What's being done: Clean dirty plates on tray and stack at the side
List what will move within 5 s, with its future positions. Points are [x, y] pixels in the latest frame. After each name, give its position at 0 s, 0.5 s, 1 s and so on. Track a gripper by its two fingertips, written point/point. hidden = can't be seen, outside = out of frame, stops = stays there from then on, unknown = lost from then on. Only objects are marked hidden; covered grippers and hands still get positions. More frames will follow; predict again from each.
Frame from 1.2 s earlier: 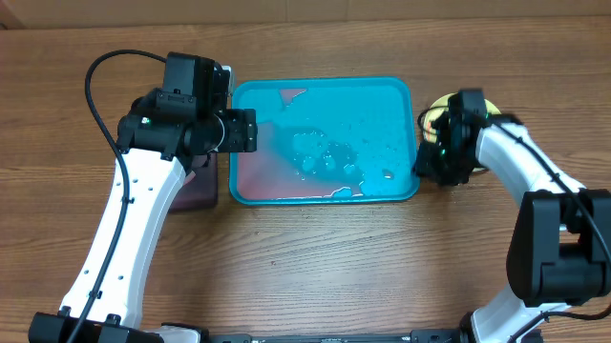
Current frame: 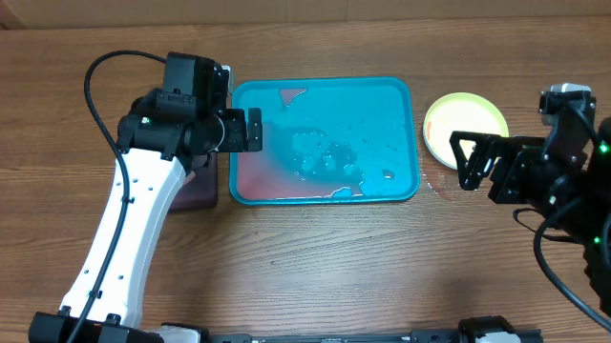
left gripper: [255, 111]/[255, 148] [255, 111]/[255, 148] [255, 111]/[255, 148] [255, 111]/[255, 148] [255, 111]/[255, 148] [255, 111]/[255, 148] [255, 111]/[255, 148] [255, 111]/[255, 148] [255, 111]/[255, 148] [251, 107]/[252, 145] [228, 100]/[242, 135]
right gripper: [465, 187]/[454, 135] [468, 191]/[458, 141] [462, 154]/[459, 97] [436, 158]/[496, 145] [418, 197]/[471, 180] [413, 204]/[463, 186] stops

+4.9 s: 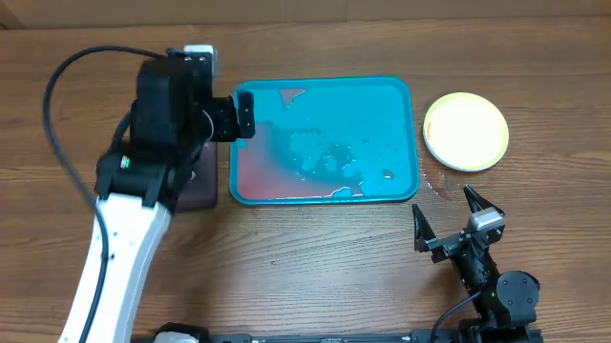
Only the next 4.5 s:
left gripper: [245, 94]/[246, 134] [160, 124]/[227, 136] [166, 154]/[228, 164] [171, 185]/[229, 192] [173, 197]/[229, 203] stops

